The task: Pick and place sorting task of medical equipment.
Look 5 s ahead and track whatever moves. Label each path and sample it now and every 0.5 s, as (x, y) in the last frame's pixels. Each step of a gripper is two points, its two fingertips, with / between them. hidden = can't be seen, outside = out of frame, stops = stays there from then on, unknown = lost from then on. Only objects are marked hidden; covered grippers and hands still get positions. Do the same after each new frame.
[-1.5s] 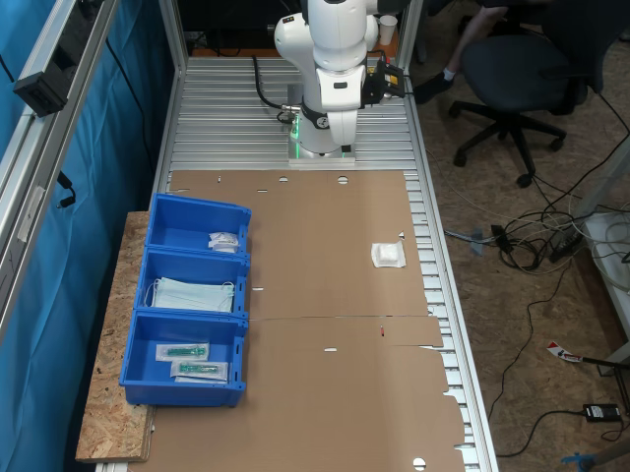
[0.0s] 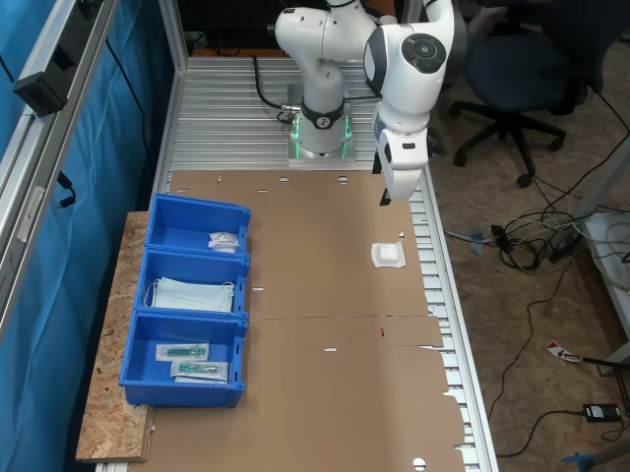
gripper: (384, 203)/(376, 173) (371, 223)/(365, 194) (377, 228)/(369, 201) (388, 242)/(379, 215) (393, 253)/(385, 227) (398, 261)/(389, 235) (398, 266)/(390, 240) (399, 270)/(391, 245) (398, 270)/(390, 244) (394, 269)/(387, 243) (387, 268)/(380, 241)

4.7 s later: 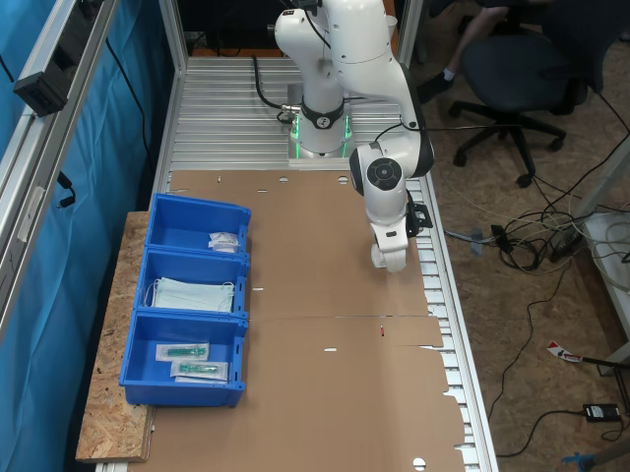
white gauze packet: (388, 255) (388, 255) (388, 255) (388, 254) (388, 251) (388, 250) (383, 243) (365, 225) (340, 207) (288, 195) (247, 186)
gripper: (391, 268)/(384, 242) (387, 268)/(380, 241) (387, 268)/(380, 241) (387, 268)/(380, 241) (386, 263)/(382, 245) (385, 256)/(384, 252) (382, 258)/(381, 254) (370, 243)/(369, 239) (336, 219)/(336, 216) (282, 208)/(284, 205) (242, 197)/(245, 194)

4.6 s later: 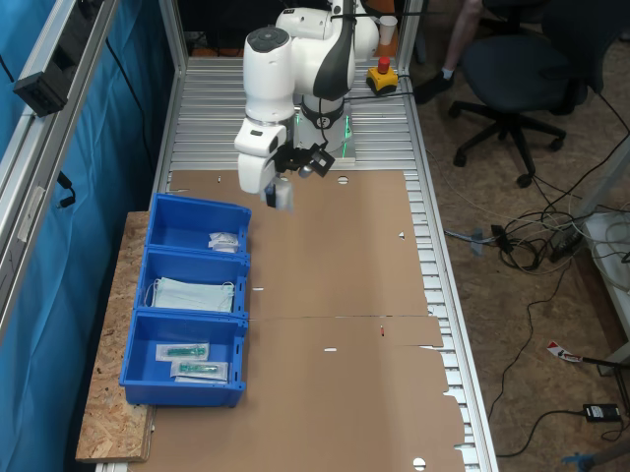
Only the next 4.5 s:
white gauze packet: (278, 193) (239, 184) (222, 188) (219, 196) (219, 199) (218, 202) (198, 230) (191, 239) stops
gripper: (271, 206)/(273, 202) (235, 194)/(239, 191) (218, 195)/(222, 192) (214, 203)/(218, 201) (213, 206)/(217, 203) (211, 207)/(216, 203) (198, 212)/(221, 197) (195, 214)/(222, 197) (207, 218)/(232, 199) (259, 213)/(275, 194)

